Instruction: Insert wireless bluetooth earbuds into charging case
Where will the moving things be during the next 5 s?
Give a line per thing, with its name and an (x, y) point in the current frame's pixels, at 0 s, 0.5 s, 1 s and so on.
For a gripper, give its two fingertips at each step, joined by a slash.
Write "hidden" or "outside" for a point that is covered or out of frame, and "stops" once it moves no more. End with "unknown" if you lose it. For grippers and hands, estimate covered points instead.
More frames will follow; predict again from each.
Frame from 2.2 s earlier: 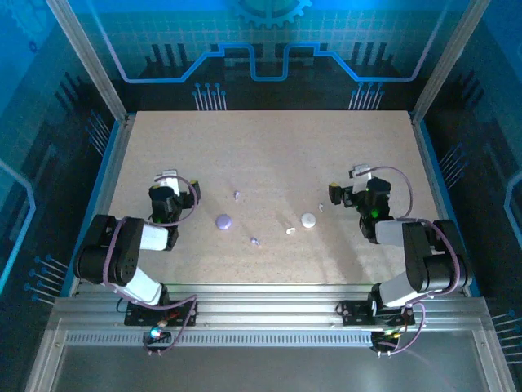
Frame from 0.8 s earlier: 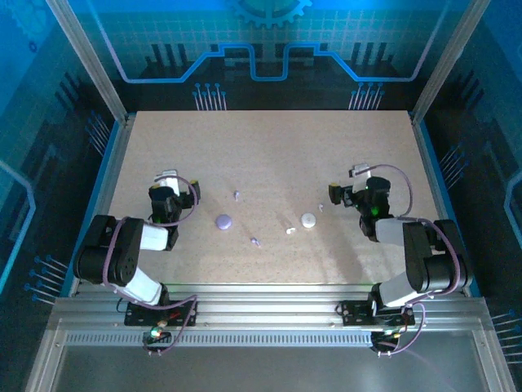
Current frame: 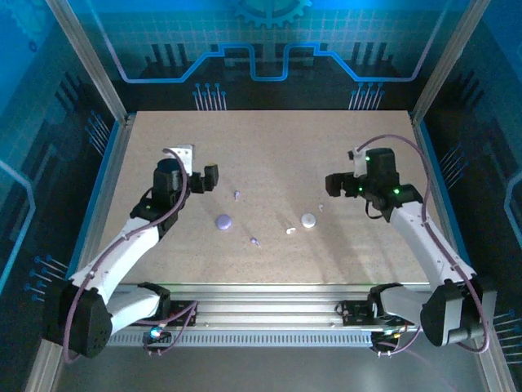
white round charging case: (308, 220) (308, 220) (308, 220) (308, 220) (308, 220) (309, 219) (306, 213) (294, 207) (280, 207) (277, 210) (276, 209)
robot's left gripper: (179, 164)/(210, 168) (185, 182)/(214, 186) (187, 187)/(216, 190) (189, 186)/(217, 190) (189, 187)/(218, 190) (189, 188)/(218, 191) (204, 183)/(228, 188) (247, 208)/(259, 227) (264, 207)/(274, 227) (263, 200)/(274, 217) (267, 199)/(278, 214)
robot's right gripper: (334, 180)/(363, 179) (313, 212)/(335, 209) (304, 218)/(323, 215) (303, 221)/(321, 219) (303, 222)/(319, 219) (305, 221)/(317, 219) (303, 207)/(315, 207) (292, 201)/(300, 205) (274, 202)/(280, 205) stops

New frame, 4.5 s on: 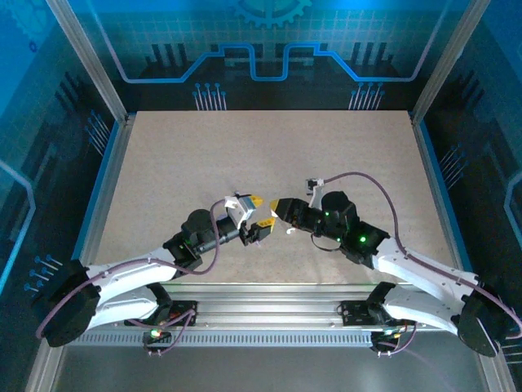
white round charging case: (277, 210) (276, 209) (275, 209) (274, 207) (274, 207) (276, 214) (278, 220) (277, 220) (278, 222) (280, 228) (278, 230)
robot's left gripper: (263, 200)/(274, 217) (267, 199)/(278, 214) (270, 201)/(277, 212) (272, 203)/(277, 210) (269, 203)/(273, 210) (274, 212)/(277, 220) (275, 215)/(277, 223) (275, 216)/(277, 223) (272, 207)/(279, 233) (265, 214)/(270, 240) (267, 220)/(271, 239)
robot's right gripper: (277, 202)/(283, 207) (277, 201)/(283, 205) (276, 201)/(282, 205) (275, 202)/(281, 206) (291, 193)/(302, 190) (294, 221)/(298, 203) (289, 220)/(290, 202) (283, 221)/(281, 211) (284, 220)/(283, 216) (289, 226)/(289, 223) (281, 229)/(281, 226)

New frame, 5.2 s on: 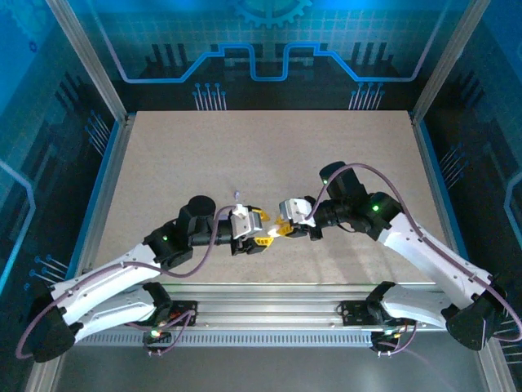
white round charging case: (276, 230) (272, 229) (272, 227) (272, 224) (268, 221) (261, 219) (255, 216) (244, 211) (240, 212) (237, 213) (231, 213)
robot's left gripper: (268, 220)/(272, 239) (270, 222)/(273, 235) (271, 225)/(272, 232) (271, 225)/(272, 231) (269, 222)/(271, 228) (269, 224)/(271, 230) (258, 214)/(260, 219) (241, 212)/(244, 217) (236, 214)/(240, 218) (233, 216)/(237, 220) (226, 216)/(230, 220)
robot's right gripper: (280, 228)/(279, 225) (278, 227)/(278, 223) (278, 229)/(277, 215) (277, 228)/(277, 213) (278, 220)/(279, 206) (281, 209)/(284, 196) (284, 205)/(289, 191) (288, 207)/(298, 200) (292, 218)/(303, 215) (290, 223)/(295, 213) (291, 228)/(289, 217)

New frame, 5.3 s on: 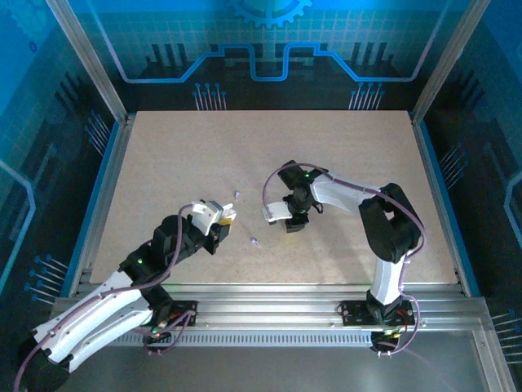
white round charging case: (228, 213) (228, 213) (228, 214) (228, 214) (228, 214) (228, 214) (228, 214) (228, 214) (241, 213) (256, 213) (267, 210)
robot's left gripper: (224, 216)/(228, 220) (223, 217)/(227, 221) (223, 217)/(227, 221) (223, 217)/(227, 221) (223, 217)/(227, 221) (223, 217)/(227, 221) (223, 217)/(227, 221) (223, 217)/(227, 221) (232, 218)/(236, 221) (256, 216)/(259, 220) (266, 211)/(269, 215)
robot's right gripper: (290, 229)/(287, 218) (289, 228)/(287, 219) (295, 231)/(291, 221) (300, 240)/(295, 232) (293, 238)/(290, 232) (293, 239)/(289, 233) (293, 239)/(290, 233) (293, 237)/(291, 234) (292, 226)/(291, 222) (285, 217)/(285, 213) (282, 211)/(283, 207)

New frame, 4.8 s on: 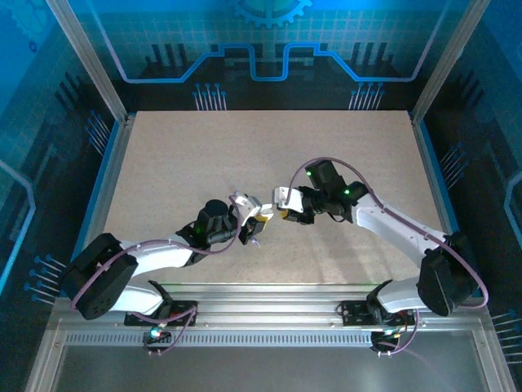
white round charging case: (265, 212) (269, 207) (270, 204) stops
robot's left gripper: (263, 214)/(266, 218) (268, 209)/(270, 213) (270, 204)/(273, 208) stops
robot's right gripper: (284, 213)/(284, 209) (280, 204)/(282, 200) (273, 194)/(275, 190) (272, 194)/(274, 190) (272, 198)/(273, 195) (271, 199)/(273, 194) (271, 200)/(274, 194) (271, 201)/(273, 194) (270, 202)/(273, 194) (271, 202)/(274, 192) (271, 202)/(276, 189)

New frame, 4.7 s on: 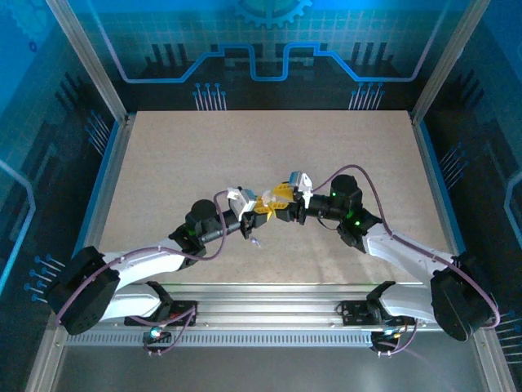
white round charging case: (268, 200) (268, 201) (269, 201) (269, 202) (269, 203) (269, 203) (269, 203) (269, 203) (269, 202) (270, 203) (274, 211)
white earbud: (271, 201) (271, 202) (271, 202) (272, 203) (271, 203) hidden hidden hidden hidden (272, 204) (276, 211)
robot's left gripper: (268, 202)/(271, 207) (268, 202)/(271, 207) (267, 204)/(270, 208) (267, 204)/(270, 209) (267, 204)/(270, 208) (268, 203)/(271, 208) (268, 204)/(271, 209) (267, 204)/(270, 209) (267, 204)/(270, 209) (268, 205)/(270, 210) (273, 213)/(275, 218)
robot's right gripper: (271, 202)/(275, 191) (272, 200)/(277, 188) (281, 183)/(292, 177) (279, 198)/(288, 200) (273, 198)/(283, 201) (269, 198)/(277, 200) (268, 197)/(276, 199) (263, 196)/(271, 198) (266, 196)/(275, 197) (287, 192)/(297, 190) (307, 191)/(317, 192)

